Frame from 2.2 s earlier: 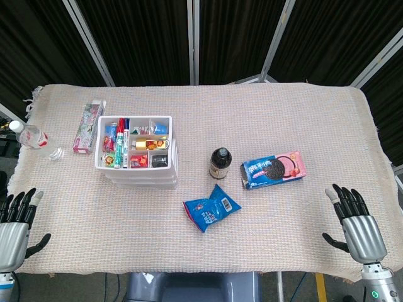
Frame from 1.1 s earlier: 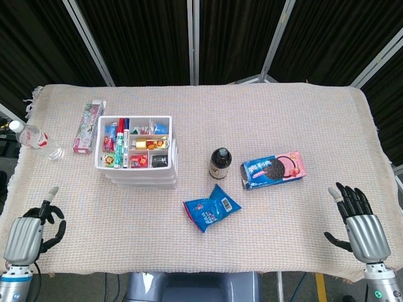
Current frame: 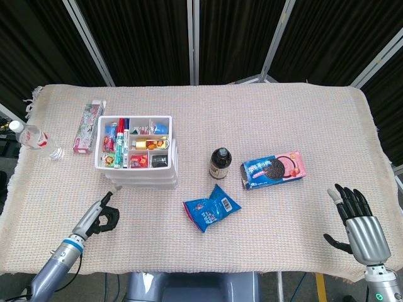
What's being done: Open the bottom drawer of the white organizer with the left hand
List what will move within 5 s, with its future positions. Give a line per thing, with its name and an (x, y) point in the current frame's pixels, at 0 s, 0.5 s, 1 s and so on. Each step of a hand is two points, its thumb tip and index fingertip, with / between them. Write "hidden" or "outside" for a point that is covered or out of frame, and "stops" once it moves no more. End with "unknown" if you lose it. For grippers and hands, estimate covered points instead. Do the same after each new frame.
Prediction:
left robot hand: (113, 225)/(121, 187) (128, 220)/(136, 184) (135, 216)/(142, 181) (142, 215)/(149, 181) (145, 215)/(151, 181) (146, 216)/(153, 183) (143, 221)/(153, 189) (133, 232)/(147, 197) (112, 231)/(125, 189) (104, 221)/(112, 182) (107, 216)/(115, 185)

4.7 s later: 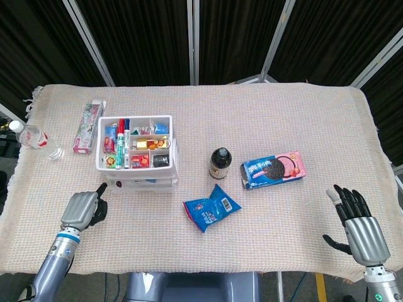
clear plastic drawer: (142, 177) (142, 177) (141, 191) (141, 197) stops
blue binder clip: (151, 180) (151, 180) (150, 195) (150, 202) stops
left robot hand: (103, 216)/(111, 181) (109, 216)/(118, 187) (106, 228)/(117, 205) (103, 234)/(116, 212) (102, 228)/(111, 203) (108, 214)/(114, 193) (120, 208)/(126, 192) (137, 206)/(143, 195) (145, 205)/(150, 197) stops

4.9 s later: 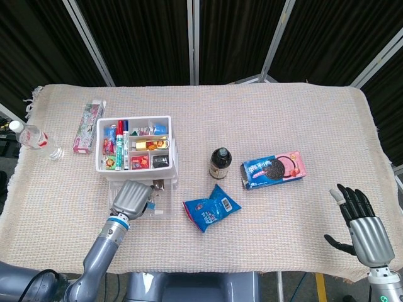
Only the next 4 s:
blue binder clip: (150, 204) (149, 206) (148, 208) (149, 206) (142, 203) (113, 202) (92, 202) (97, 193) (103, 181)
left robot hand: (147, 203)/(151, 198) (147, 204)/(150, 199) (149, 205)/(151, 202) (149, 203)/(152, 200) (139, 200)/(142, 197) (108, 200)/(111, 197) (83, 200)/(86, 194) (76, 203)/(78, 185) (73, 209)/(74, 177)

